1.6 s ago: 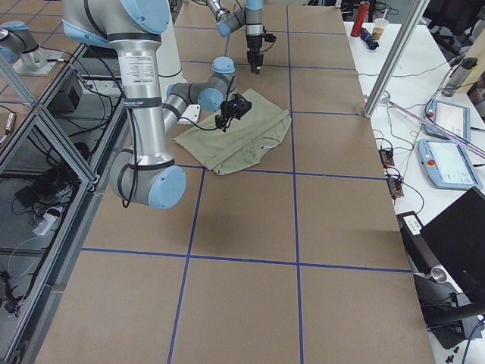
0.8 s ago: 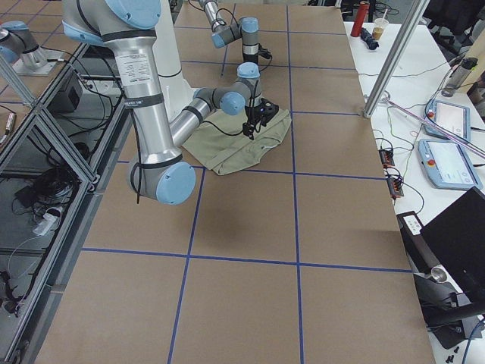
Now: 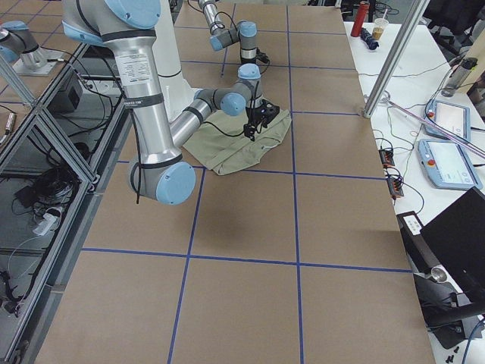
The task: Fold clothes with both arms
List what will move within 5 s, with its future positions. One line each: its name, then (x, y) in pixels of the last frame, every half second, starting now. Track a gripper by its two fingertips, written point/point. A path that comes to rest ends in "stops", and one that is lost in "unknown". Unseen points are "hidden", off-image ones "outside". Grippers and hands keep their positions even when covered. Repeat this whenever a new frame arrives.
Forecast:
olive green shirt: (236, 132) (243, 130) (251, 127) (274, 118) (276, 118) stops
robot's left gripper: (247, 90)/(251, 93) (249, 91)/(250, 92) (276, 85)/(276, 85) (314, 86)/(314, 86) (323, 87)/(323, 88) (322, 86)/(323, 87) (312, 79)/(315, 80) stops
robot's right gripper: (265, 129)/(253, 141) (265, 128)/(253, 140) (265, 127)/(253, 140) (265, 122)/(254, 134) (265, 117)/(255, 129) (263, 108)/(254, 122) (251, 111)/(246, 123) (242, 115)/(241, 125) (241, 120)/(242, 128) (242, 131)/(244, 138) (240, 136)/(243, 145)

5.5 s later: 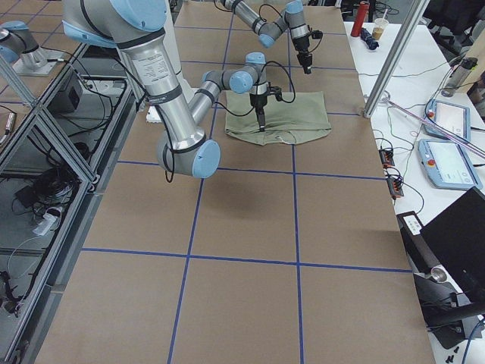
robot's right gripper: (259, 122)/(262, 132) (274, 118)/(276, 128) (285, 131)/(289, 141) (293, 140)/(297, 151) (274, 121)/(269, 133) (256, 114)/(245, 124) (243, 122)/(231, 131) (239, 127)/(228, 135) (237, 130)/(227, 137) (232, 133)/(232, 133) (231, 128)/(230, 128)

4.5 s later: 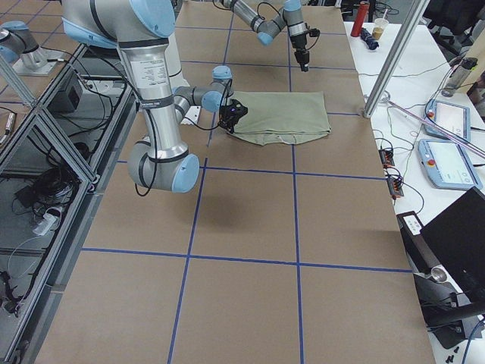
robot's left gripper: (303, 72)/(306, 72) (300, 72)/(303, 73) (265, 77)/(268, 78) (233, 88)/(236, 89) (230, 91)/(233, 94) (229, 92)/(232, 94) (230, 92)/(230, 92) (227, 81)/(227, 81) (223, 69)/(223, 69) (258, 70)/(259, 70) (279, 75)/(279, 75)
robot's right gripper: (232, 133)/(232, 133) (231, 128)/(230, 128) (230, 125)/(230, 126) (230, 125)/(230, 125) (231, 125)/(230, 125) (231, 125)/(231, 125) (231, 125)/(231, 125) (225, 117)/(224, 117) (220, 109)/(220, 110) (254, 111)/(254, 111) (283, 117)/(283, 118)

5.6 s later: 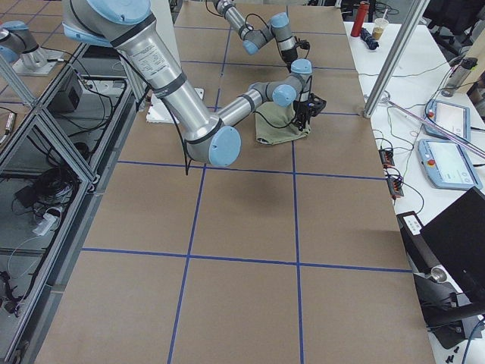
robot's left gripper: (298, 84)/(298, 84) (308, 83)/(310, 84) (308, 68)/(309, 70) (302, 41)/(302, 43) (292, 15)/(290, 18) (289, 6)/(286, 10) outside/(287, 5) outside/(287, 3) outside/(282, 1) outside/(278, 2) outside/(277, 3)
robot's right gripper: (302, 129)/(301, 130) (324, 134)/(318, 144) (330, 153)/(325, 168) (319, 191)/(319, 211) (311, 218)/(311, 242) (302, 218)/(303, 242) (294, 201)/(296, 223) (286, 204)/(287, 226) (285, 207)/(286, 229) stops

